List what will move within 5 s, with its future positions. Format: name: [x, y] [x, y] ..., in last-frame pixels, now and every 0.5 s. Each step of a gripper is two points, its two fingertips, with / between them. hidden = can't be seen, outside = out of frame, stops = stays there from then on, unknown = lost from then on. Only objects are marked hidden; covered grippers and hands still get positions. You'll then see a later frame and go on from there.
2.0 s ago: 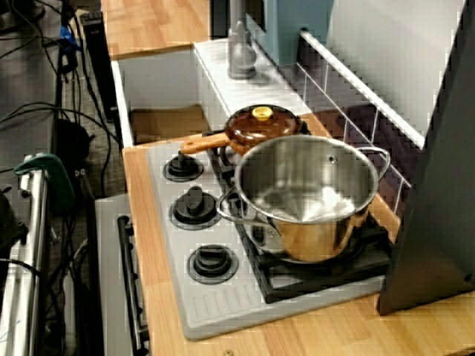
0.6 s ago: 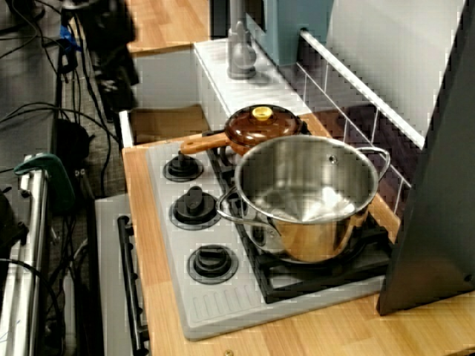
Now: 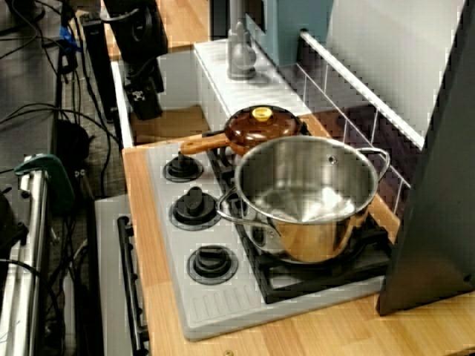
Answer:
orange frying pan: [251, 138] [251, 138] [251, 138] [251, 138] [251, 138] [249, 135] [243, 123] [236, 111] [232, 89] [229, 69] [230, 37]
glass lid with yellow knob: [263, 125] [263, 125] [263, 125] [263, 125] [263, 125] [261, 122] [254, 111] [247, 99] [243, 76] [241, 56] [241, 28]
black robot gripper: [150, 117]/[151, 93] [152, 116]/[153, 93] [165, 132]/[165, 107] [184, 152]/[183, 128] [192, 157]/[190, 137] [193, 155]/[191, 139] [184, 142]/[182, 126] [174, 129]/[173, 112] [167, 108]/[166, 90] [160, 86]/[160, 69] [156, 52]/[155, 36]

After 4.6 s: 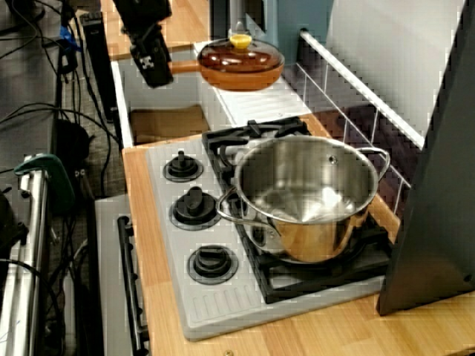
orange frying pan: [229, 67] [230, 30] [232, 6] [235, 10] [241, 41] [214, 95] [202, 126] [204, 125] [206, 130] [207, 134] [201, 133]
glass lid with yellow knob: [240, 55] [241, 22] [242, 1] hidden [255, 26] [229, 89] [217, 126] [219, 124] [275, 130] [304, 131] [304, 130]
black robot gripper: [160, 84]/[159, 67] [155, 44]/[154, 28] [150, 16]/[148, 3] [148, 11]/[147, 3] [169, 34]/[168, 18] [161, 72]/[162, 55] [160, 95]/[161, 78] [159, 95]/[161, 78] [155, 106]/[156, 90] [150, 119]/[152, 102] [141, 119]/[144, 103]

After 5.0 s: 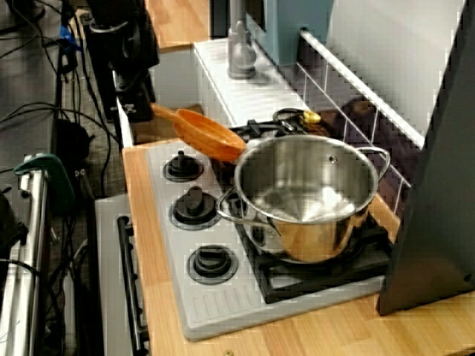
orange frying pan: [201, 133] [193, 139] [188, 143] [188, 143] [188, 143] [188, 143] [188, 143] [189, 135] [194, 113] [202, 81] [212, 72]
black robot gripper: [141, 119]/[144, 103] [132, 126]/[136, 111] [128, 131]/[134, 112] [139, 137]/[148, 113] [171, 160]/[180, 133] [192, 176]/[201, 148] [192, 174]/[199, 156] [191, 163]/[197, 149] [196, 139]/[200, 127] [206, 104]/[210, 92] [219, 98]/[222, 85]

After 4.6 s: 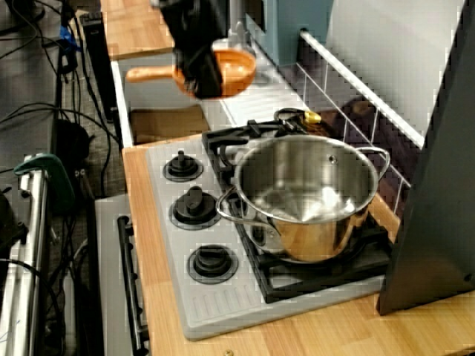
orange frying pan: [203, 74] [215, 71] [226, 68] [235, 65] [232, 69] [231, 85] [231, 102] [230, 112] [230, 120] [230, 131] [231, 139]
black robot gripper: [209, 97]/[212, 85] [221, 98]/[225, 85] [234, 99]/[237, 85] [244, 98]/[247, 83] [245, 96]/[246, 82] [245, 111]/[246, 98] [246, 127]/[246, 113] [246, 135]/[246, 121] [245, 143]/[245, 129] [245, 153]/[244, 138] [248, 159]/[246, 136]

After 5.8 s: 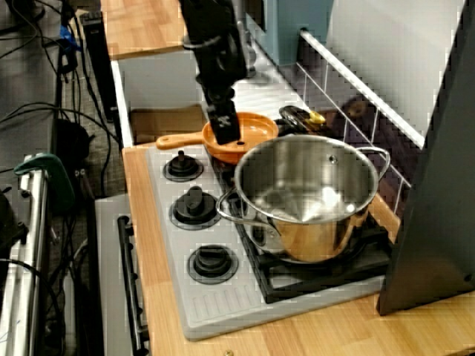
orange frying pan: [231, 139] [231, 139] [231, 139] [231, 139] [231, 139] [231, 139] [230, 138] [226, 136] [220, 125] [232, 105] [252, 82]
black robot gripper: [229, 142]/[226, 118] [198, 135]/[197, 111] [173, 138]/[174, 114] [155, 141]/[157, 116] [164, 147]/[164, 122] [173, 155]/[171, 132] [176, 158]/[174, 139] [171, 154]/[170, 139] [164, 143]/[164, 127] [175, 123]/[174, 107] [192, 103]/[191, 87]

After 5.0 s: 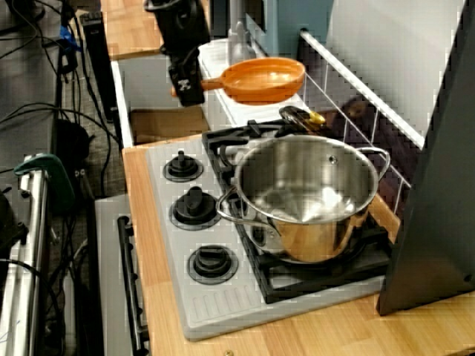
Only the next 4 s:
orange frying pan: [252, 82] [265, 78] [272, 77] [274, 75] [275, 74] [271, 65] stops
black robot gripper: [192, 103]/[191, 87] [203, 101]/[203, 85] [209, 106]/[210, 88] [210, 108]/[212, 90] [210, 111]/[214, 90] [207, 106]/[212, 85] stops

